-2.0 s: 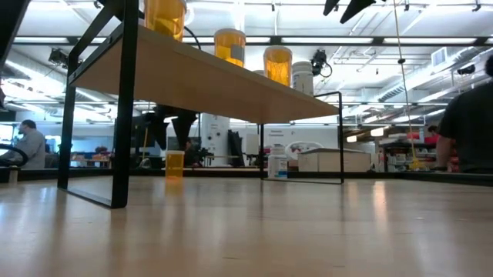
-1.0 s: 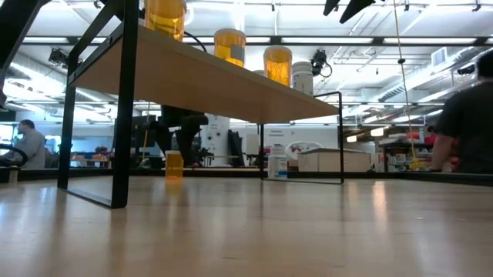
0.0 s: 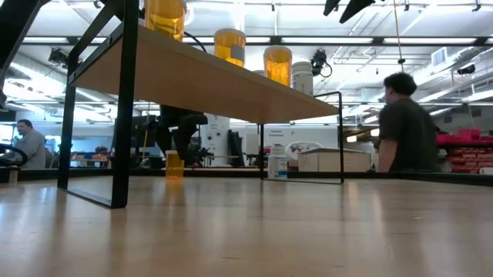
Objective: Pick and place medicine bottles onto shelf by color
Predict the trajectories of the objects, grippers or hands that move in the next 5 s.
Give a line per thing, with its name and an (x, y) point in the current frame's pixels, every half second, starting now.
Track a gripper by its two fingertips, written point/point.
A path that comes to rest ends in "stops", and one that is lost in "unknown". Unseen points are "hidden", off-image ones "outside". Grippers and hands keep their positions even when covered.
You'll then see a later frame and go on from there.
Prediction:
amber pill bottle: (175, 164) (176, 155) (176, 136) (180, 101) (186, 56) (192, 35) hidden hidden hidden hidden hidden
robot's left gripper: (167, 158)/(181, 158) (168, 150)/(181, 149) (168, 134)/(182, 131) (181, 94)/(192, 88) (178, 51)/(189, 42) (187, 40)/(197, 25) (184, 60)/(191, 49) (189, 71)/(196, 62) (188, 71)/(198, 60) (201, 46)/(217, 28) (229, 42)/(247, 26)

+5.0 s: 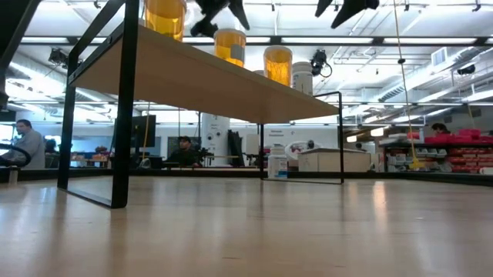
robot's left gripper: (229, 42)/(247, 26) (209, 51)/(225, 39) (201, 55)/(216, 44) (195, 58)/(210, 49) (195, 58)/(210, 49) (195, 58)/(209, 49) (195, 58)/(209, 49) (195, 58)/(209, 49) (194, 58)/(208, 50) (194, 59)/(207, 50) (189, 60)/(203, 51)
robot's right gripper: (318, 16)/(332, 27) (275, 71)/(291, 81) (267, 126)/(285, 133) (263, 140)/(285, 148) (267, 146)/(289, 153) (267, 146)/(287, 152) (271, 147)/(284, 151) (272, 146)/(284, 149) (267, 126)/(278, 130) (268, 126)/(279, 130) (261, 138)/(281, 146)

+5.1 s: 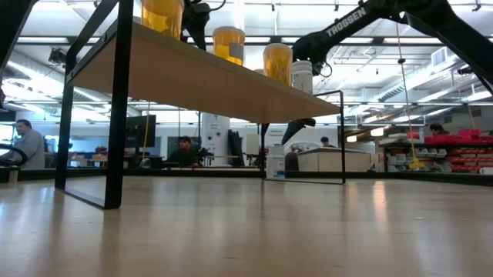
white bottle with blue label: (276, 162) (277, 162) (278, 162) (277, 160) (276, 158) (274, 153) (272, 142) (266, 119) (259, 87) (255, 61) (251, 41)
robot's left gripper: (189, 60)/(203, 51) (190, 60)/(203, 51) (190, 60)/(203, 51) (190, 60)/(203, 51) (189, 60)/(203, 51) (190, 60)/(203, 51) (190, 60)/(203, 51) (190, 60)/(202, 51) (192, 59)/(202, 51) (222, 40)/(226, 23) (234, 44)/(235, 27)
robot's right gripper: (261, 136)/(281, 144) (265, 140)/(285, 146) (268, 153)/(288, 159) (268, 152)/(284, 157) (271, 152)/(283, 156) (267, 141)/(279, 145) (265, 133)/(276, 137) (260, 117)/(271, 122) (251, 85)/(262, 92) (252, 43)/(257, 52) (253, 25)/(253, 32)

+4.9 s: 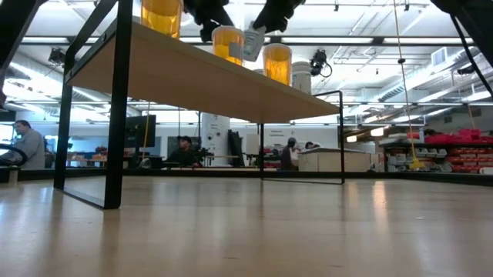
white bottle with blue label: (252, 42) (250, 37) (250, 35) (250, 36) (250, 38) (249, 40) (250, 36) (251, 28) (252, 25) stops
robot's left gripper: (230, 42)/(232, 25) (244, 50)/(244, 33) (246, 46)/(246, 31) (246, 44)/(245, 33) (243, 46)/(243, 36) (242, 47)/(242, 38) (242, 46)/(243, 37) (250, 32)/(250, 21) (250, 32)/(250, 22) (248, 34)/(249, 23) (235, 36)/(237, 24)
robot's right gripper: (254, 26)/(254, 34) (252, 21)/(251, 29) (250, 18)/(249, 26) (250, 18)/(249, 26) (249, 19)/(252, 31) (250, 19)/(255, 35) (256, 25)/(261, 42) (252, 24)/(258, 39) (254, 27)/(257, 37) (252, 24)/(254, 33) (250, 23)/(253, 31)

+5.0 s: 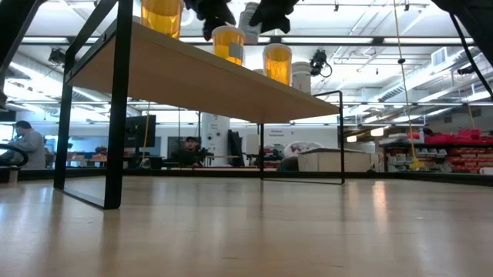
white bottle with blue label: (250, 23) (240, 20) (231, 31) (231, 46) (234, 50) (234, 52) hidden hidden hidden hidden hidden
robot's left gripper: (235, 36)/(237, 24) (218, 38)/(221, 29) (210, 22)/(214, 12) (205, 4)/outside outside (204, 0)/outside stops
robot's right gripper: (250, 23)/(253, 31) (245, 15)/(247, 23) (238, 38)/(241, 47) (234, 58)/(239, 66) (229, 61)/(236, 67) (231, 72)/(241, 77) (229, 84)/(239, 88) (226, 84)/(237, 88) (225, 83)/(238, 89) (225, 82)/(240, 89) (227, 78)/(241, 85)

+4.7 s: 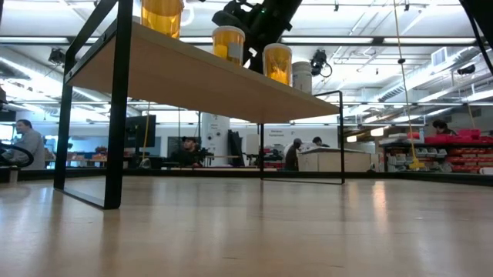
robot's right gripper: (226, 83)/(240, 90) (229, 68)/(243, 77) (231, 61)/(244, 71) (241, 30)/(253, 44) (265, 6)/(276, 21) (280, 22)/(289, 31) (298, 24)/(301, 31) (316, 7)/(318, 13) (305, 4)/(308, 10) (303, 6)/(306, 13) (307, 4)/(307, 5)

